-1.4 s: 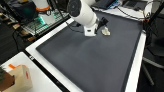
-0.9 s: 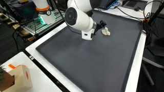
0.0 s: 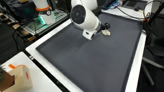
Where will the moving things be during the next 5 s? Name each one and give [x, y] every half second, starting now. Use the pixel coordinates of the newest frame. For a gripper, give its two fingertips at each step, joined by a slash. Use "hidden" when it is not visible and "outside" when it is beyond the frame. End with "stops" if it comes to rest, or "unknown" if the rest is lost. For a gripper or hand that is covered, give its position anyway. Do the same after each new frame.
gripper: [96, 33]/[106, 29] [97, 32]/[108, 31] [98, 33]/[108, 32] [101, 33]/[110, 32] [106, 30]/[113, 29] [111, 27]/[113, 27] [114, 25]/[113, 27] [112, 26]/[112, 28] [111, 26]/[112, 28] [111, 26]/[111, 28] [109, 26]/[109, 26]

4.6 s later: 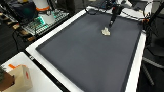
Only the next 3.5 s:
gripper: [110, 26]/[110, 27] [109, 25]/[109, 26] [108, 25]/[107, 25] [108, 26]/[107, 25] [108, 25]/[108, 23] [109, 23]/[110, 19] [111, 19]/[113, 14] [112, 17]/[115, 11]

